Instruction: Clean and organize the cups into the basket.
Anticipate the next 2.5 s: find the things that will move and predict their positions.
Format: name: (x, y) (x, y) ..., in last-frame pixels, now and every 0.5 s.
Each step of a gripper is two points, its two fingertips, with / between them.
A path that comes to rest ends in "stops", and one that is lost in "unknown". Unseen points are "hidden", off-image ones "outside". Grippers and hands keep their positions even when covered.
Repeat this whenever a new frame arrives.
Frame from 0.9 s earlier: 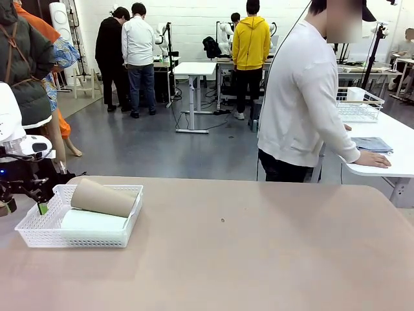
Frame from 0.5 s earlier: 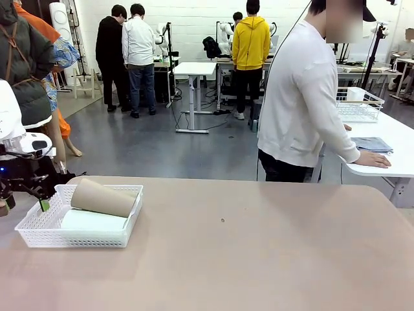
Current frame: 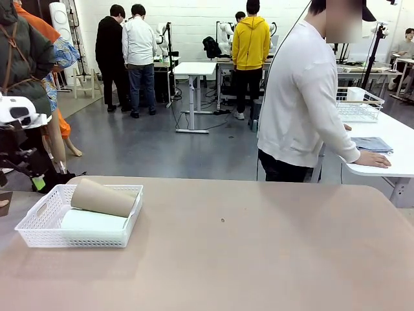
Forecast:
robot's left gripper: (39, 188)/(5, 185) (32, 196)/outside (31, 191)/outside outside outside outside

